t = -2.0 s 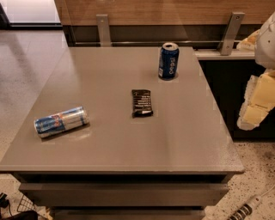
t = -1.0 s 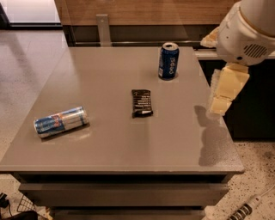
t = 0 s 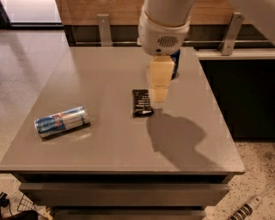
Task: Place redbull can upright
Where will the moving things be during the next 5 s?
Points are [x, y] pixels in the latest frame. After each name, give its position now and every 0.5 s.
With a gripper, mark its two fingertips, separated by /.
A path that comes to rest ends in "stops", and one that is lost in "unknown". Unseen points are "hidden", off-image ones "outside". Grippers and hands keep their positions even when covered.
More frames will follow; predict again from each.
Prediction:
robot gripper with yellow fingers: [158, 107]/[139, 42] [131, 108]/[116, 44] [119, 108]/[105, 44] [105, 110]/[91, 47] [92, 112]/[80, 52] [82, 121]/[72, 61] [72, 133]/[64, 74] [68, 139]/[61, 80] [64, 144]/[58, 86] [64, 141]/[58, 96] [64, 138]/[59, 106]

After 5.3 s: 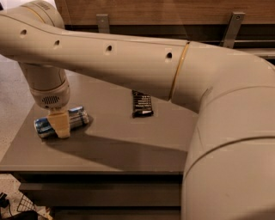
blue and silver Red Bull can: [61, 122] [61, 122] [60, 121] [62, 118] [67, 110] [70, 97] [70, 92] [67, 94] [60, 99] [58, 90] [57, 87]
robot gripper with yellow fingers: [64, 137]/[59, 112] [64, 135]/[59, 113] [63, 134]/[59, 114] [65, 130]/[61, 112] [69, 122]/[67, 104] [71, 110]/[72, 92] [68, 105]/[72, 87] [62, 107]/[69, 87] [52, 110]/[62, 89] [49, 101]/[62, 80] [46, 97]/[61, 77]

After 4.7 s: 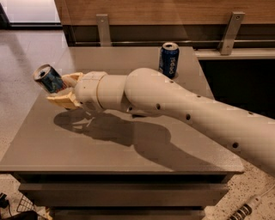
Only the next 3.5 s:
blue and silver Red Bull can: [57, 87] [58, 88] [55, 93] [53, 99] [55, 105] stops
robot gripper with yellow fingers: [48, 98]/[61, 77] [46, 98]/[62, 79] [42, 100]/[60, 84] [40, 104]/[58, 89] [41, 111]/[59, 97] [41, 111]/[59, 97] [40, 111]/[59, 97] [33, 122]/[67, 92]

